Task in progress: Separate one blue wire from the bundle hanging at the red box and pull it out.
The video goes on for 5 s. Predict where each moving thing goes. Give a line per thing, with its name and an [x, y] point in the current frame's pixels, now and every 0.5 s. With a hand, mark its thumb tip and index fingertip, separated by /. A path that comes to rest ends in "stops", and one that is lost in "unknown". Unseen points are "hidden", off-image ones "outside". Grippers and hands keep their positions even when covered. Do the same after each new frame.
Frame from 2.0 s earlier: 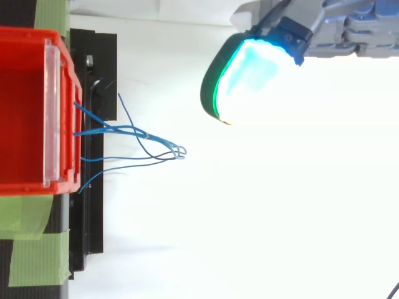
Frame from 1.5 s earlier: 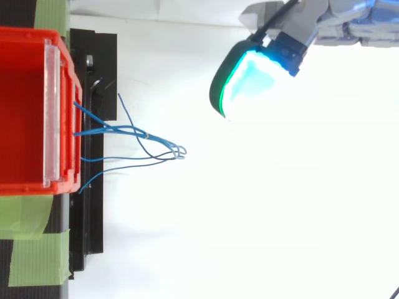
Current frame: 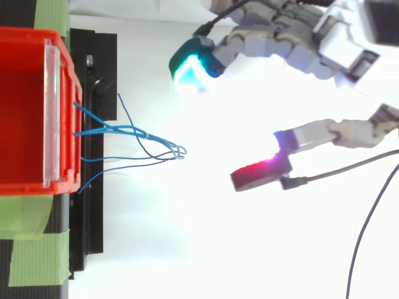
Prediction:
five-fingered robot hand: [234, 168]/[186, 91] [194, 177]/[152, 105] [167, 185]/[133, 119] [153, 171]/[133, 111] [146, 161]/[134, 105] [146, 162]/[138, 110] [144, 167]/[138, 117] [140, 177]/[131, 129] [137, 186]/[126, 140] [140, 184]/[126, 143] [142, 176]/[124, 140]

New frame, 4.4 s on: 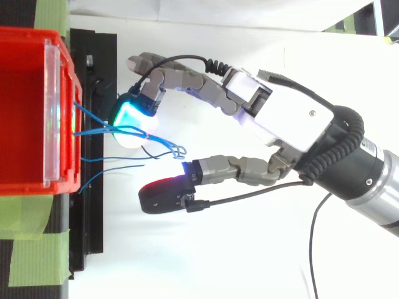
five-fingered robot hand: [140, 186]/[126, 143] [142, 177]/[124, 140] [141, 173]/[122, 140] [138, 173]/[119, 142] [134, 174]/[117, 148] [132, 169]/[118, 154] [133, 163]/[119, 153] [134, 158]/[120, 149] [135, 155]/[121, 146] [136, 151]/[122, 143] [137, 149]/[122, 143]

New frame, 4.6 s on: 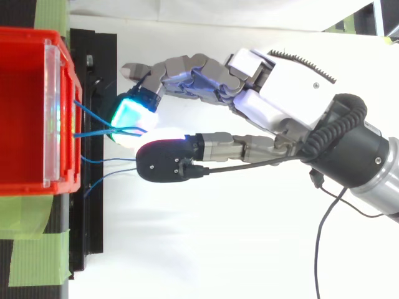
blue wire bundle: [137, 139] [137, 138] [138, 138] [140, 138] [143, 139] [145, 140] [151, 136] [156, 133] [166, 127] [172, 127] [175, 127]
five-fingered robot hand: [137, 150]/[122, 143] [137, 148]/[123, 143] [138, 146]/[123, 144] [142, 147]/[126, 146] [146, 147]/[130, 147] [150, 147]/[133, 149] [159, 142]/[141, 145] [168, 137]/[148, 141] [186, 130]/[166, 133] [191, 133]/[172, 132] [191, 134]/[172, 132]

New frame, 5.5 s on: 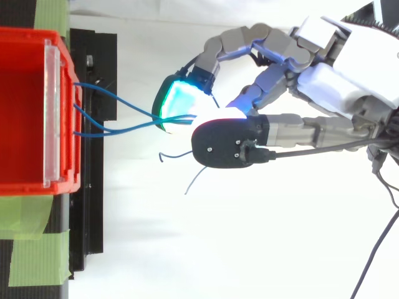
five-fingered robot hand: [191, 133]/[172, 131] [192, 143]/[174, 133] [193, 153]/[175, 135] [194, 154]/[176, 135] [193, 128]/[176, 136] [192, 140]/[176, 136] [192, 147]/[176, 137] [192, 139]/[176, 137] [191, 130]/[176, 137] [191, 133]/[176, 137] [191, 134]/[177, 137]

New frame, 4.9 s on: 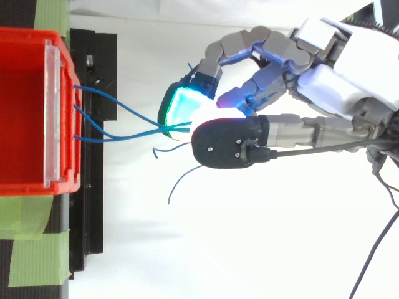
blue wire bundle: [176, 130] [182, 130] [188, 130] [193, 130] [193, 131] stops
five-fingered robot hand: [191, 133]/[176, 137] [191, 138]/[177, 137] [191, 144]/[178, 138] [192, 149]/[178, 138] [192, 153]/[178, 138] [192, 155]/[178, 138] [192, 155]/[178, 138] [192, 158]/[178, 138] [192, 157]/[178, 138] [193, 154]/[178, 138] [193, 151]/[178, 138]

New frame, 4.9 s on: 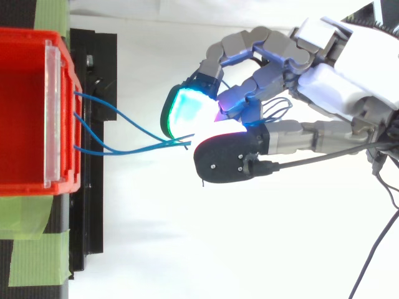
five-fingered robot hand: [193, 151]/[178, 138] [193, 151]/[178, 138] [193, 151]/[178, 138] [193, 153]/[178, 138] [194, 159]/[177, 137] [196, 160]/[177, 137] [198, 151]/[179, 137] [201, 158]/[183, 137] [203, 161]/[183, 137] [202, 158]/[183, 137] [201, 152]/[183, 137]

